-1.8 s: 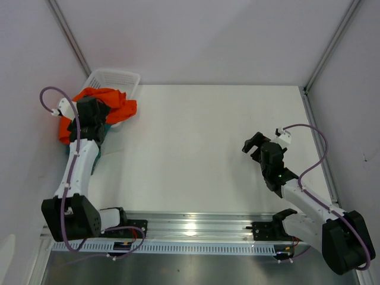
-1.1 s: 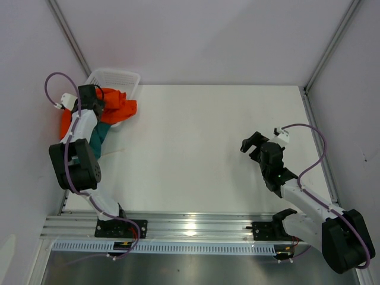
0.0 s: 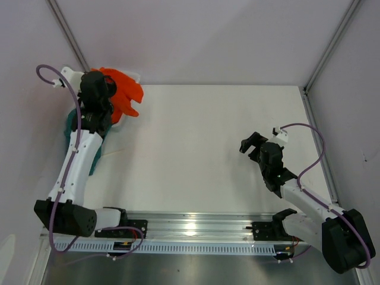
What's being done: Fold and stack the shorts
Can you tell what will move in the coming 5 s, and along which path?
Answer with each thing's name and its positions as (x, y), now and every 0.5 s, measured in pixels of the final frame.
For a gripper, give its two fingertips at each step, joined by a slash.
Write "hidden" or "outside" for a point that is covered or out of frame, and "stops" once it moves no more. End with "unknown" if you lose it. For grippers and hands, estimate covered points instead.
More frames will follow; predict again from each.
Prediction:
orange shorts: (115, 96) (117, 109) (113, 124) (108, 140) (168, 148) (176, 137) (176, 136) (181, 135) (196, 144) (202, 146) (209, 134)
robot's left gripper: (103, 80)/(103, 80) (115, 79)/(115, 79) (86, 92)/(86, 92) (98, 102)/(98, 102) (182, 113)/(182, 113) (185, 103)/(185, 103) (183, 102)/(183, 102) (158, 95)/(171, 86) (144, 101)/(160, 91) (168, 129)/(185, 131) (174, 161)/(192, 171)
robot's right gripper: (243, 141)/(260, 149) (243, 141)/(260, 148) (242, 140)/(259, 147) (242, 140)/(259, 147) (235, 143)/(250, 146) (207, 158)/(217, 153) (198, 156)/(200, 154) (204, 152)/(204, 152) (206, 133)/(206, 133) (209, 131)/(209, 131) (215, 116)/(215, 116)

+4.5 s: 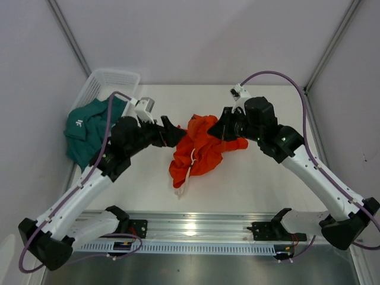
orange shorts: (202, 146) (209, 134) (210, 134) (210, 134) (211, 132) (220, 129) (223, 138) (214, 139) (212, 116) (220, 134) (216, 174)
robot's left gripper: (168, 129)/(185, 131) (174, 161)/(192, 171) (173, 161)/(191, 172) (179, 161)/(194, 174) (183, 167)/(183, 167) (188, 161)/(188, 161) (168, 138)/(168, 138) (166, 118)/(166, 118) (156, 110)/(156, 110) (149, 117)/(149, 117) (185, 125)/(185, 125)
robot's right gripper: (209, 131)/(209, 131) (215, 116)/(215, 116) (215, 116)/(215, 116) (215, 115)/(215, 115) (215, 115)/(215, 115) (224, 110)/(224, 110) (270, 92)/(270, 92) (248, 84)/(248, 84) (259, 80)/(259, 80) (287, 100)/(287, 100) (244, 115)/(244, 115)

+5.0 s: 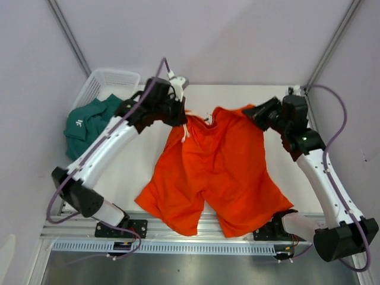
orange shorts: (216, 175) (218, 147) (219, 139) (220, 138) (220, 138) (220, 138) (223, 139) (227, 146) (229, 149) stops
robot's left gripper: (186, 121)/(186, 121) (170, 97)/(188, 96) (151, 94)/(171, 91) (135, 109)/(152, 100) (114, 108)/(129, 96) (113, 109)/(128, 97) (119, 116)/(134, 105) (152, 125)/(167, 116) (162, 134)/(176, 125) (168, 124)/(177, 117) (172, 128)/(174, 126)
robot's right gripper: (244, 111)/(244, 111) (237, 68)/(245, 83) (209, 110)/(225, 113) (176, 158)/(189, 154) (154, 180)/(167, 173) (153, 180)/(164, 174) (170, 185)/(170, 185) (191, 208)/(191, 208) (192, 213)/(192, 213) stops

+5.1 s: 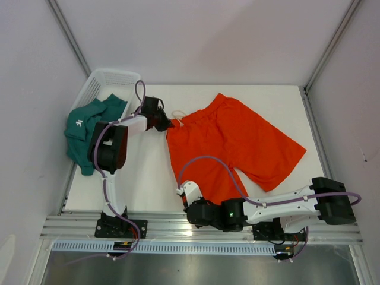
orange shorts: (228, 150) (210, 158) (188, 159) (194, 148) (201, 140) (206, 134) (208, 130) (208, 130) (209, 130) stops
robot's left gripper: (173, 126)/(173, 126) (151, 132)/(151, 132) (130, 126)/(130, 126) (139, 106)/(139, 106) (152, 96)/(152, 96) (166, 83)/(168, 76) (167, 88)/(173, 72) (147, 92)/(157, 76) (148, 103)/(161, 90) (151, 108)/(164, 97) (160, 111)/(171, 100)
robot's right gripper: (190, 214)/(190, 214) (173, 229)/(173, 229) (181, 196)/(181, 196) (227, 140)/(227, 140) (238, 129)/(238, 129) (247, 132)/(247, 132) (248, 136)/(259, 141) (248, 139)/(257, 144) (245, 145)/(253, 151) (250, 146)/(250, 146) (253, 146)/(253, 146)

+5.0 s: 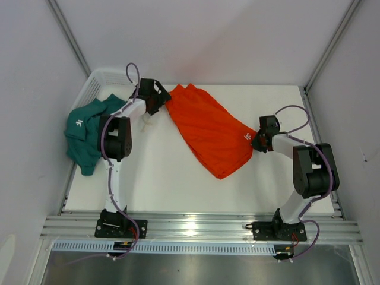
orange shorts: (211, 131) (211, 133) (213, 142) (221, 154) stops
robot's left gripper: (159, 110)/(171, 99) (169, 100)/(170, 99) (157, 121)/(157, 121) (149, 170)/(163, 158) (139, 155)/(154, 146) (150, 153)/(163, 147) (151, 151)/(163, 145) (160, 145)/(162, 144) (161, 134)/(161, 134) (159, 140)/(165, 138) (153, 139)/(164, 134)
robot's right gripper: (253, 146)/(253, 146) (251, 147)/(251, 147) (253, 142)/(253, 142) (259, 132)/(259, 132) (255, 133)/(262, 136) (245, 133)/(254, 135) (244, 134)/(252, 136) (243, 135)/(252, 138) (244, 134)/(253, 137) (255, 125)/(264, 130) (254, 121)/(263, 127)

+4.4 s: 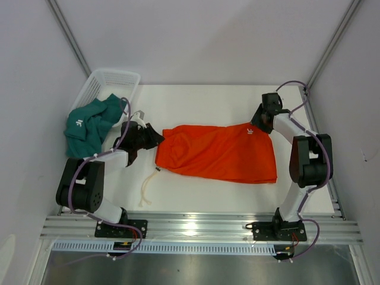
orange shorts: (221, 153) (221, 153) (221, 153) (221, 153) (221, 153) (221, 153) (221, 153) (222, 150) (225, 147) (228, 143) (230, 140)
robot's left gripper: (160, 139)/(163, 138) (154, 140)/(165, 135) (156, 138)/(166, 133) (158, 137)/(167, 133) (159, 140)/(166, 137) (161, 140)/(162, 139) (161, 136)/(161, 136) (159, 127)/(159, 127) (161, 123)/(161, 123) (173, 111)/(173, 111) (176, 110)/(176, 110)
robot's right gripper: (253, 125)/(262, 130) (254, 122)/(263, 128) (256, 121)/(262, 125) (259, 125)/(259, 125) (260, 123)/(260, 123) (260, 124)/(260, 124) (265, 123)/(265, 123) (272, 121)/(272, 121) (276, 118)/(276, 118) (280, 118)/(280, 118) (279, 122)/(279, 122)

